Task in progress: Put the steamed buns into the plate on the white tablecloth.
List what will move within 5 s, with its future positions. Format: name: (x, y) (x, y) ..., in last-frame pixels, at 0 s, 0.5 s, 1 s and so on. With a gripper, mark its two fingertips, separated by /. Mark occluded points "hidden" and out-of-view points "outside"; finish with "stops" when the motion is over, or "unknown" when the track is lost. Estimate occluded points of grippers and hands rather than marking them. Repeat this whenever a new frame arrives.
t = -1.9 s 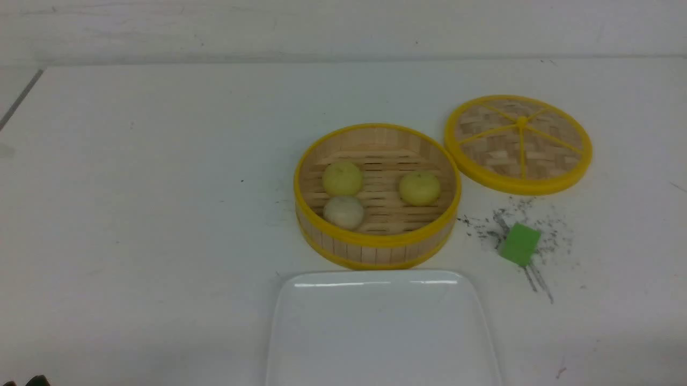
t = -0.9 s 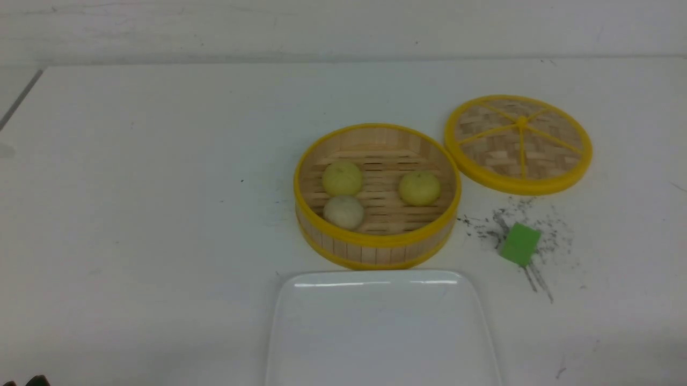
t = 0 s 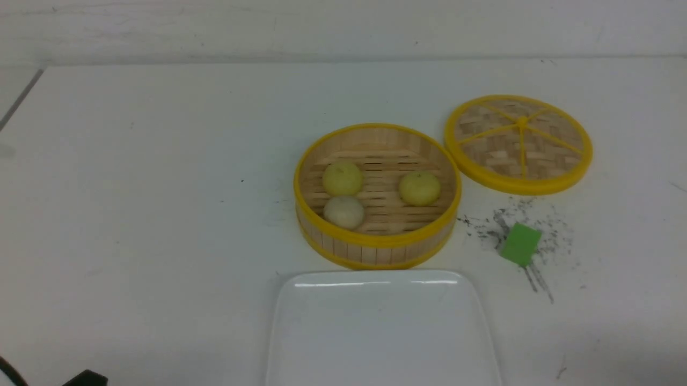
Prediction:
yellow steamed bun: (420, 189) (420, 189) (420, 189) (420, 189) (419, 190) (455, 224) (458, 292) (445, 343) stops
robot's left gripper: outside/(89, 383) (59, 327)/(60, 326) outside (140, 384)/(142, 383) (138, 381)/(143, 380) (135, 385)/(141, 384) (135, 377)/(142, 373) (112, 300)/(136, 291) (274, 221)/(304, 216) (345, 192)/(377, 198) (341, 186)/(373, 190)
robot's right gripper: outside outside (601, 297)/(608, 297) (438, 211)/(470, 200) (407, 197)/(436, 183) (441, 157)/(443, 156) (444, 341)/(451, 338) (448, 285)/(489, 264) outside outside (686, 318)/outside

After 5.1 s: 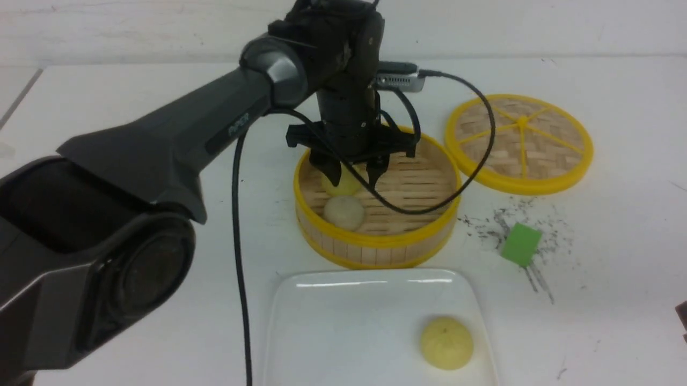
white steamed bun: (343, 212) (343, 212) (337, 212) (347, 110) (341, 268) (358, 329) (361, 327) (360, 327) (360, 327) (360, 327) hidden
yellow steamed bun: (342, 179) (342, 179) hidden (341, 180) hidden hidden (341, 180) (341, 182) (340, 159) (359, 124) (361, 197)
robot's left gripper: (341, 180)/(373, 184) (337, 187)/(370, 191) (326, 216)/(349, 220) (344, 107)/(347, 107) (330, 323)/(345, 327) (325, 264)/(370, 272) (313, 127)/(355, 120) (336, 173)/(368, 171) (345, 179)/(346, 179) (349, 48)/(351, 48) (313, 290)/(315, 291)
robot's right gripper: (686, 317)/(686, 316) (685, 316)/(686, 315) (680, 318)/(683, 317) (677, 320)/(681, 318) (674, 321)/(679, 319) (672, 328)/(679, 326) (671, 332)/(679, 329) (667, 334)/(676, 330) stops

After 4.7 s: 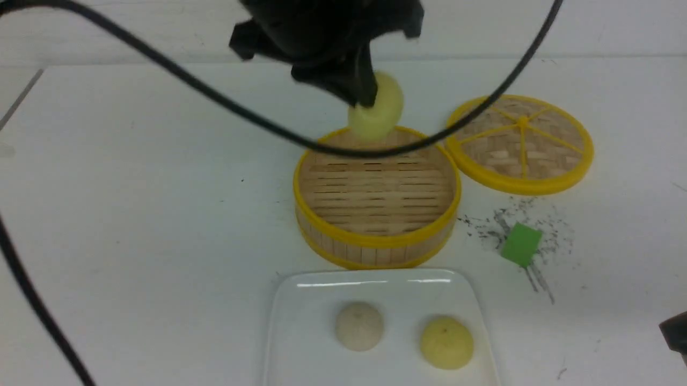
yellow steamed bun: (375, 106) (349, 276) (337, 368) stops
robot's left gripper: (363, 103)/(365, 102) (319, 378)/(321, 379) (324, 349)/(348, 354) (325, 339)/(365, 347) (336, 338)/(350, 341) (338, 343)/(339, 343) (342, 339)/(343, 339) (342, 339)/(344, 339) (337, 305)/(339, 306) (162, 206)/(165, 207) (169, 330)/(173, 330)
robot's right gripper: (666, 335)/(678, 331) (665, 336)/(679, 330) (666, 335)/(680, 330) outside outside outside outside outside outside outside outside

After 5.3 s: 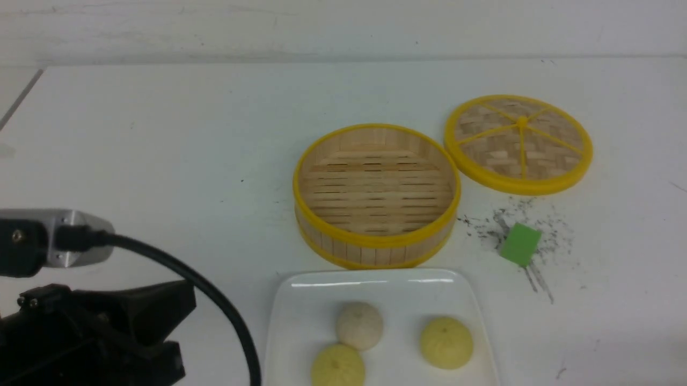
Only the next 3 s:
robot's left gripper: (185, 294)/(188, 294) (171, 314)/(176, 315) (47, 356)/(53, 355) outside outside stops

